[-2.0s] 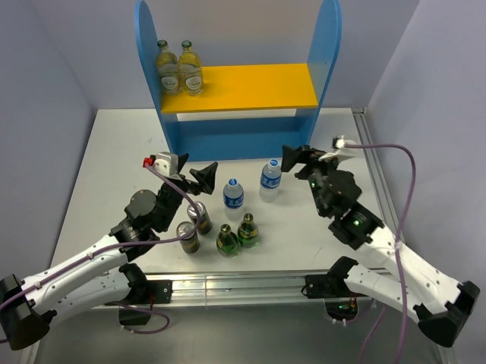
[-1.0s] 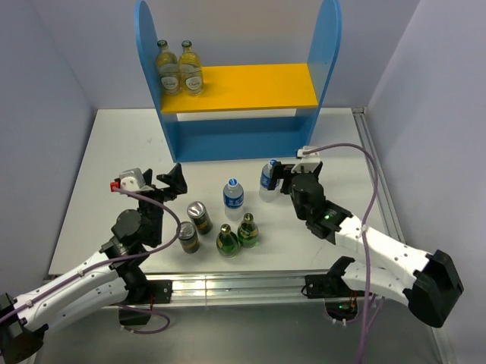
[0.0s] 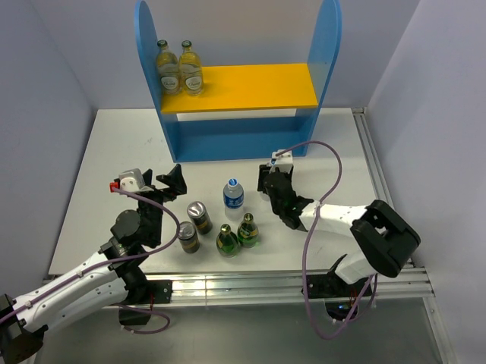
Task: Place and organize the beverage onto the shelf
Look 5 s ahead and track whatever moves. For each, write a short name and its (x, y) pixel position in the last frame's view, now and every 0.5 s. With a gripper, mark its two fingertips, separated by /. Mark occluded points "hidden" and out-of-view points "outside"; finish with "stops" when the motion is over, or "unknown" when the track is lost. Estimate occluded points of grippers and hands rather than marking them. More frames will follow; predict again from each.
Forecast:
blue-labelled plastic bottle: (270, 180) (282, 167) (295, 91) (295, 57) (298, 64) stops
blue-labelled plastic bottle: (233, 199) (233, 199) (233, 199) (233, 199) (233, 199) (233, 199) (233, 199) (233, 199) (233, 199) (233, 199) (250, 140)
robot's right gripper: (263, 174)/(278, 173) (272, 162)/(290, 161) (290, 74)/(314, 76) (286, 53)/(306, 54) (288, 62)/(309, 63) (287, 61)/(316, 63) (281, 117)/(310, 116) (228, 197)/(251, 184) (223, 195)/(247, 184) (226, 192)/(238, 187) (235, 156)/(252, 149)

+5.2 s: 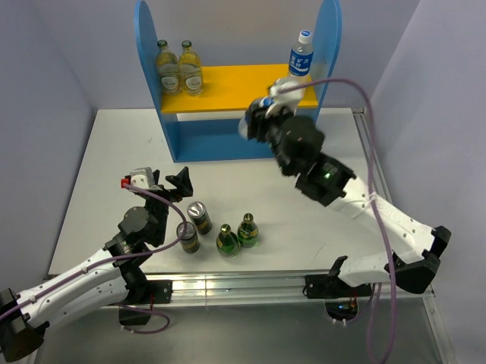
blue-labelled plastic bottle: (257, 118) (272, 53) (277, 68) (273, 68) stops
green glass bottle: (248, 231) (248, 231) (248, 231) (248, 231) (248, 231) (248, 231) (248, 231) (248, 229) (263, 210) (276, 184) (279, 156)
robot's left gripper: (159, 170)/(186, 167) (159, 170)/(186, 167) (159, 170)/(187, 167) (159, 170)/(187, 167) (159, 170)/(187, 167) (161, 171)/(188, 168) (161, 170)/(188, 167) (161, 170)/(188, 167) (174, 169)/(201, 173) (209, 185)/(229, 204) (220, 198)/(237, 219)
robot's right gripper: (248, 110)/(268, 105) (263, 46)/(283, 44) (270, 61)/(289, 61) (263, 51)/(293, 52) (266, 82)/(298, 80) (254, 201)/(279, 190) (243, 223)/(267, 211) (241, 217)/(259, 211) (252, 208)/(260, 205) (277, 161)/(286, 161) (286, 139)/(294, 140)

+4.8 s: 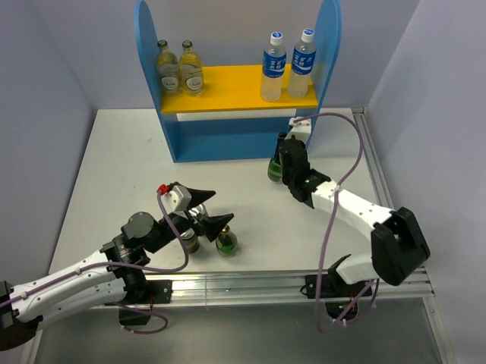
green glass bottle: (278, 163) (282, 144) (282, 138) (283, 132) stops
green glass bottle: (226, 241) (226, 241) (226, 241) (226, 241) (226, 241) (225, 241) (224, 240) (236, 218) (259, 168) (267, 142) (264, 137)
robot's left gripper: (215, 193)/(233, 214) (221, 200)/(239, 220) (221, 200)/(239, 220) (221, 202)/(239, 222) (221, 203)/(240, 222) (217, 207)/(239, 222) (225, 214)/(235, 219) (235, 201)/(244, 205) (262, 146)/(270, 149) (267, 121)/(275, 123) (266, 114)/(273, 116)
robot's right gripper: (281, 143)/(290, 144) (286, 125)/(294, 127) (283, 118)/(291, 119) (281, 116)/(296, 119) (279, 113)/(302, 119) (291, 120)/(316, 128) (325, 137)/(346, 150) (328, 149)/(348, 160) (331, 152)/(350, 163) (326, 155)/(344, 164) (323, 155)/(340, 162)

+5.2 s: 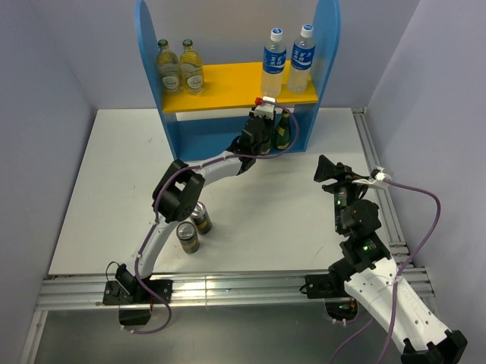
black and yellow can: (200, 218) (200, 218) (200, 218) (200, 218) (200, 218) (201, 216) (203, 213) (208, 204) (213, 171) (216, 144) (213, 137)
robot's left gripper: (265, 112)/(272, 114) (258, 107)/(280, 112) (252, 114)/(277, 120) (220, 145)/(250, 149) (183, 211)/(214, 211) (171, 227)/(202, 226) (167, 226)/(197, 224) (166, 226)/(196, 223) (168, 225)/(198, 224) (176, 229)/(205, 228) (182, 235)/(212, 235)
robot's right gripper: (321, 155)/(338, 162) (319, 156)/(335, 163) (317, 156)/(333, 163) (289, 160)/(310, 159) (214, 227)/(228, 206) (201, 239)/(218, 221) (189, 217)/(210, 202) (195, 201)/(210, 192) (206, 143)/(221, 139) (211, 135)/(226, 132) (204, 131)/(226, 128)

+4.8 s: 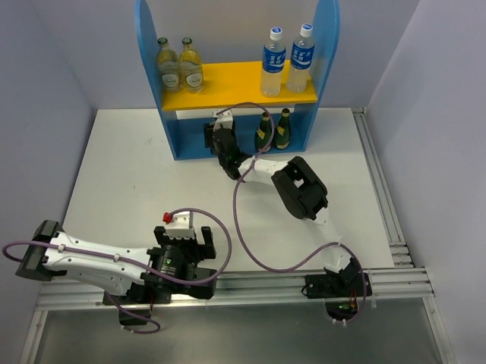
black and yellow can: (188, 237) (187, 237) (185, 237) (185, 237) (185, 237) (185, 237) (185, 237) (186, 237) (187, 227) (192, 214) (227, 192)
robot's left gripper: (180, 233)/(210, 233) (182, 235)/(212, 235) (179, 233)/(209, 234) (182, 233)/(212, 236) (184, 232)/(214, 232) (170, 237)/(199, 234) (173, 243)/(202, 239) (170, 241)/(196, 240) (174, 234)/(193, 233) (180, 212)/(198, 207) (221, 193)/(238, 188)
robot's right gripper: (209, 132)/(224, 129) (206, 132)/(228, 129) (209, 135)/(232, 131) (215, 146)/(238, 141) (217, 150)/(239, 145) (219, 151)/(242, 146) (222, 154)/(244, 150) (225, 157)/(248, 153) (228, 158)/(249, 154) (240, 156)/(262, 152) (270, 158)/(290, 154)

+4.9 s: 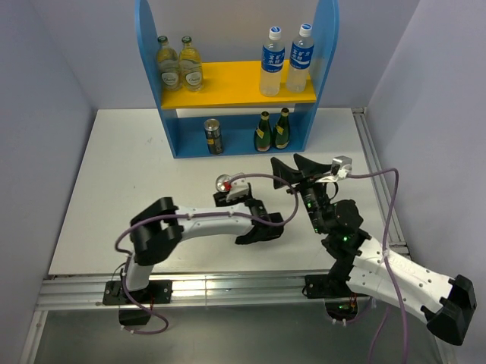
black and yellow can: (226, 192) (237, 190) (220, 179) (196, 148) (195, 138) stops
robot's left gripper: (217, 193)/(233, 187) (228, 193)/(245, 188) (218, 186)/(234, 185) (189, 148)/(205, 146) (186, 134)/(202, 133) (188, 137)/(204, 136) (176, 134)/(201, 130) (176, 151)/(203, 147) (147, 156)/(176, 151) (148, 161)/(178, 156) (147, 162)/(177, 156)
robot's right gripper: (271, 158)/(292, 154) (255, 164)/(259, 162) (260, 171)/(260, 171) (275, 171)/(275, 171) (280, 168)/(280, 168) (281, 168)/(282, 167) (270, 169)/(292, 165) (251, 163)/(275, 158) (325, 156)/(349, 149) (319, 163)/(344, 154) (318, 163)/(343, 155)

